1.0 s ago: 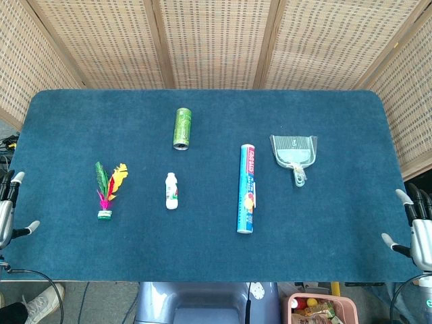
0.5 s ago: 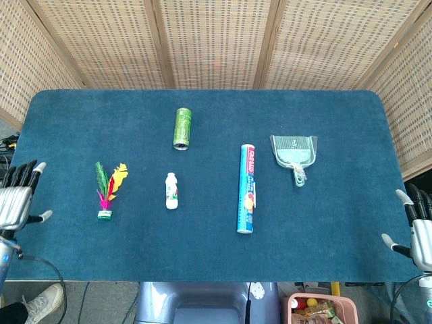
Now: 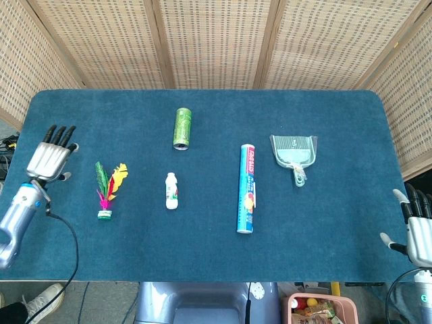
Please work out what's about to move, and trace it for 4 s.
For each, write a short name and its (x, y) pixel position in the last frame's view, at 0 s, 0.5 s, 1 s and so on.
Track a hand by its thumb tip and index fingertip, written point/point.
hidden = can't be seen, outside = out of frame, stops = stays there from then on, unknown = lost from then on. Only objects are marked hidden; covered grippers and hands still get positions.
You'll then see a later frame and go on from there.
colorful feather shuttlecock: (109, 191) (109, 191) (109, 191) (109, 192) (111, 187) (99, 167) (95, 159) (94, 161) (100, 163)
left robot hand: (70, 174)/(77, 146) (95, 179)/(109, 155) (99, 178)/(109, 163) (101, 175)/(105, 168) (99, 170)/(102, 166) (90, 160)/(93, 156) (88, 159)/(94, 153) (94, 165)/(122, 142) (78, 161)/(103, 124)
right robot hand: (381, 234)/(395, 190) (380, 233)/(392, 190) (379, 234)/(391, 190) (378, 234)/(389, 191) (377, 234)/(387, 191) (376, 235)/(387, 192) (375, 236)/(385, 192) stops

